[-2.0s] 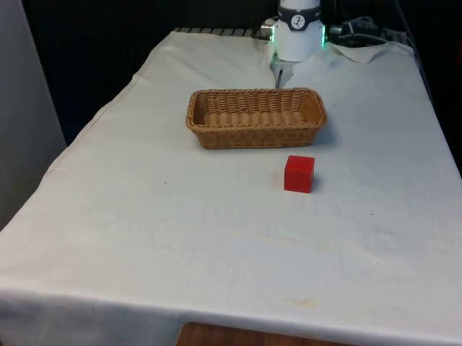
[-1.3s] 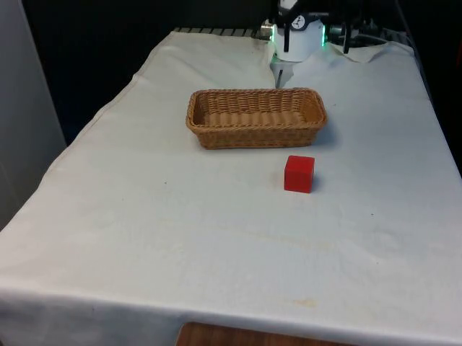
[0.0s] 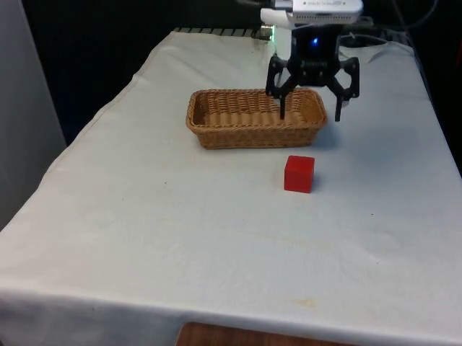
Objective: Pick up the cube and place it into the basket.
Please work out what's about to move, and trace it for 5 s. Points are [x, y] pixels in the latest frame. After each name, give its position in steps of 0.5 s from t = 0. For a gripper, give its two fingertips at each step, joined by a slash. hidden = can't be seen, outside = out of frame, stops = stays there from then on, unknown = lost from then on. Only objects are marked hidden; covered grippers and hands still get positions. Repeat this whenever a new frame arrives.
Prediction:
red cube: [299, 174] [299, 174] [299, 174] [299, 174] [295, 174] [293, 171] [294, 151] [294, 129] [291, 110] [284, 99] [278, 88]
black two-finger gripper: [282, 118]/[337, 120] [278, 139]/[331, 142] [274, 160]/[325, 164] [269, 173]/[318, 177] [276, 179]/[311, 181] [278, 176]/[308, 179] [278, 156]/[310, 159] [278, 135]/[311, 138] [274, 115]/[308, 117] [268, 105]/[301, 106] [261, 94]/[293, 95]

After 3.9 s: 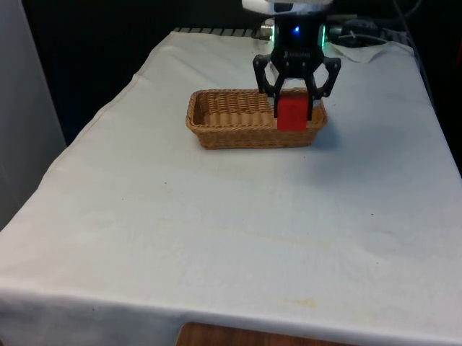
red cube: [292, 112] [286, 101] [279, 91] [272, 80] [263, 84] [253, 89] [242, 96] [240, 107] [239, 113] stops
black two-finger gripper: [276, 118]/[310, 120] [269, 107]/[302, 109] [263, 96]/[295, 98] [256, 86]/[287, 86] [247, 90]/[277, 90] [238, 94]/[266, 95] [229, 102]/[256, 101] [227, 114]/[254, 114] [222, 116]/[257, 117] [218, 111]/[261, 113] [219, 95]/[263, 95]

